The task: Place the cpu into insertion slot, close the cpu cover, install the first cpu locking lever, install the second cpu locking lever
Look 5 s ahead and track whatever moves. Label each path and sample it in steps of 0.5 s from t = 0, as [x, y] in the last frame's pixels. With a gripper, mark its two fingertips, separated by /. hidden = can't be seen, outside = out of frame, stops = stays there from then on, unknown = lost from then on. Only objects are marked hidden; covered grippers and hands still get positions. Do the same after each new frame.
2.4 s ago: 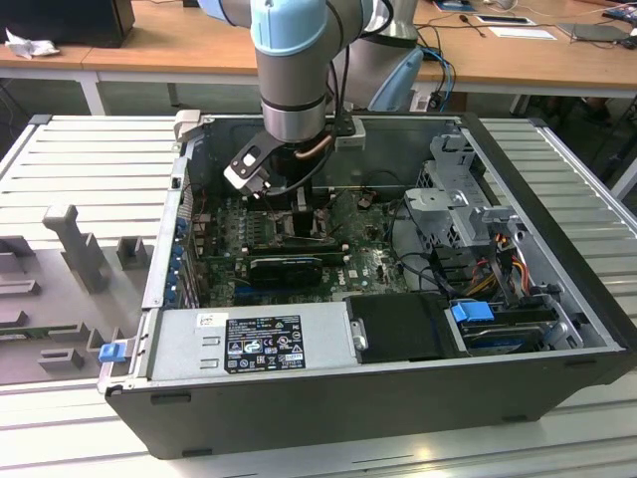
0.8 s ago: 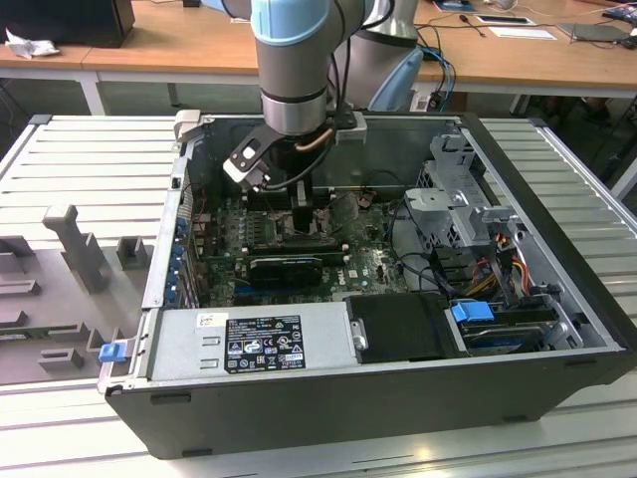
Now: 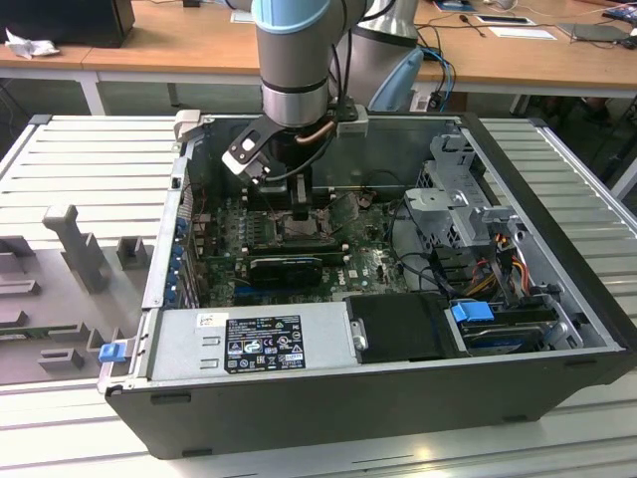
gripper: [301, 220]/[301, 220] [301, 217]/[301, 217] [305, 217]/[305, 216] [306, 217]/[306, 216] [306, 215]/[306, 215] [309, 214]/[309, 214] [309, 213]/[309, 213] stops

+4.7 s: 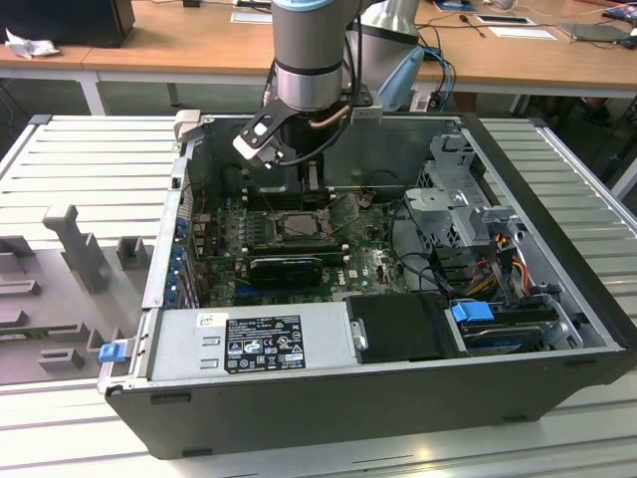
gripper: [310, 210]/[310, 210] [312, 209]/[312, 208] [313, 206]/[313, 206] [316, 204]/[316, 204] [321, 204]/[321, 203] [323, 203]/[323, 203] [324, 201]/[324, 200] [331, 200]/[331, 199] [339, 199]/[338, 199] [348, 199]/[348, 199] [356, 199]/[356, 199]

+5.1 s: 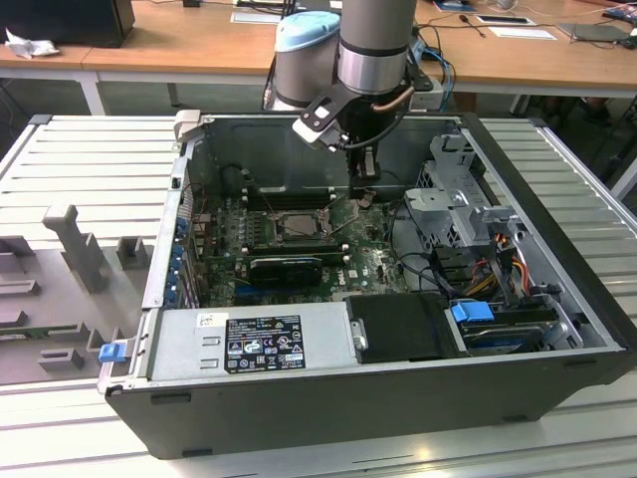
gripper: [356, 199]/[356, 199] [360, 200]/[360, 200] [369, 202]/[369, 202] [368, 207]/[368, 206] [360, 207]/[360, 206] [359, 207]/[359, 206] [357, 207]/[357, 206] [355, 207]/[355, 207] stops

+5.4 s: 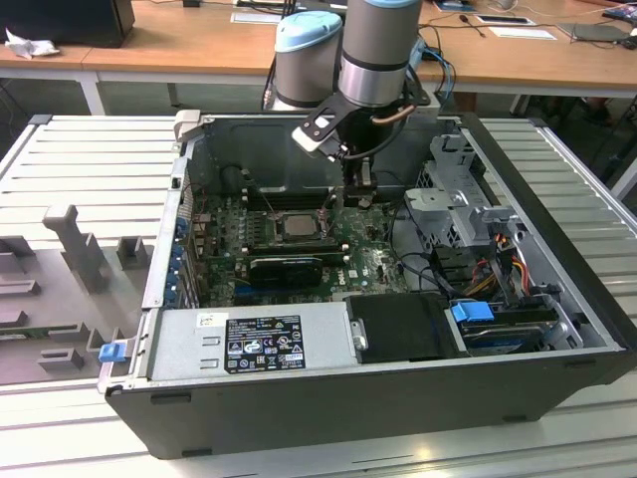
metal cpu cover: [330, 208] [329, 207] [329, 207] [328, 207] [326, 208] [320, 212] [313, 217] [307, 221] [301, 225] stops
gripper: [349, 207]/[349, 207] [347, 207]/[347, 207] [345, 207]/[345, 207] [344, 207]/[344, 207] [341, 207]/[341, 207] [339, 207]/[339, 207] [338, 207]/[337, 207] [335, 207]/[335, 207] [330, 208]/[330, 207] [321, 216]/[321, 216] [308, 217]/[308, 217]

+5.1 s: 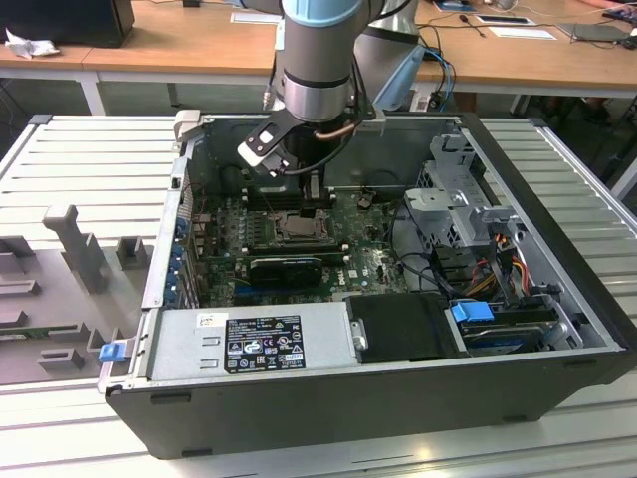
gripper: [307, 217]/[307, 217] [302, 217]/[302, 217] [300, 218]/[300, 217] [300, 217]/[300, 217] [300, 216]/[300, 215] [300, 214]/[300, 214] [300, 212]/[300, 211] [300, 210]/[300, 209] [300, 207]/[300, 207] [301, 202]/[301, 202] [301, 191]/[301, 191]

